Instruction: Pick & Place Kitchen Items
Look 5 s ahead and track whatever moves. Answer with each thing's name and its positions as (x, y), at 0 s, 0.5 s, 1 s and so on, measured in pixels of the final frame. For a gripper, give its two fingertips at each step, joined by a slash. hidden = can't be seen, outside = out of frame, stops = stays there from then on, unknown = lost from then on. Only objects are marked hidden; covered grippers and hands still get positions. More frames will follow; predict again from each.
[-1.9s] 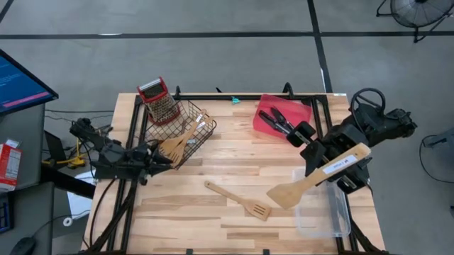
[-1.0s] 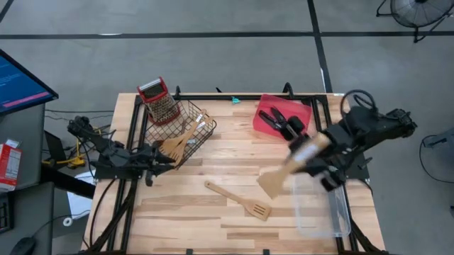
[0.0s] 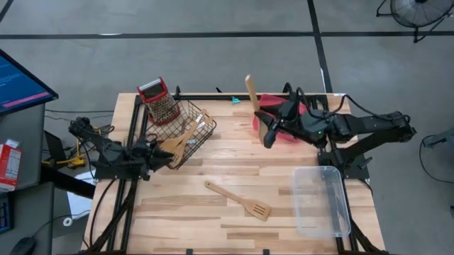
solid wooden spatula: (257, 111) (261, 125) (275, 152) (295, 170) (305, 180) (311, 189) (311, 192) (312, 194) (312, 198) stops
robot's left gripper: (174, 155)/(173, 160) (160, 186)/(155, 190) (157, 188)/(152, 193) stops
robot's right gripper: (255, 111)/(259, 107) (260, 124)/(263, 120) (272, 147)/(275, 145) (287, 166)/(290, 163) (298, 173)/(301, 169) (303, 184)/(307, 181) (303, 187)/(307, 183) (304, 187)/(308, 184) (300, 188)/(310, 179) (282, 178)/(286, 167) (250, 181)/(252, 167)

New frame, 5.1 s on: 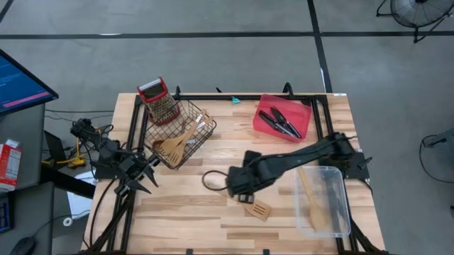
slotted wooden spatula: (240, 200) (240, 200) (240, 200) (240, 198) (240, 191) (239, 182) (264, 200) (308, 237) (324, 252) (313, 242) (293, 182)
robot's right gripper: (243, 183)/(246, 170) (214, 191)/(218, 178) (215, 195)/(218, 183) (217, 189)/(218, 185) (212, 185)/(214, 181) (205, 167)/(206, 161) (284, 194)/(278, 183) outside/(352, 243) outside/(359, 252) outside/(354, 252) (276, 161)/(277, 151)

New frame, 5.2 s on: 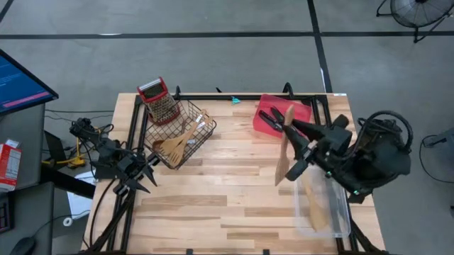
slotted wooden spatula: (284, 146) (285, 155) (287, 165) (297, 173) (305, 180) (307, 186) (309, 191) (309, 196) stops
robot's right gripper: (283, 126)/(289, 120) (281, 129)/(287, 124) (284, 144)/(288, 139) (282, 154)/(286, 150) (294, 158)/(298, 155) (295, 167)/(299, 164) (295, 169)/(300, 165) (292, 172)/(301, 165) (279, 162)/(284, 151) (281, 111)/(281, 110) (279, 103)/(279, 103)

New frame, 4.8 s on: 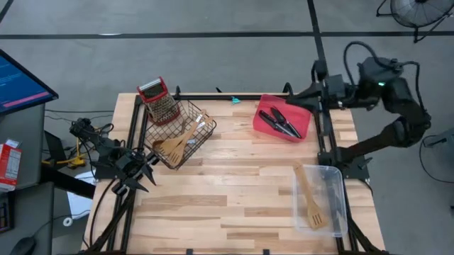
robot's right gripper: (285, 100)/(285, 99) (277, 113)/(277, 113) (272, 129)/(272, 129) (304, 127)/(304, 127) (289, 135)/(289, 135) (285, 141)/(285, 140) stops

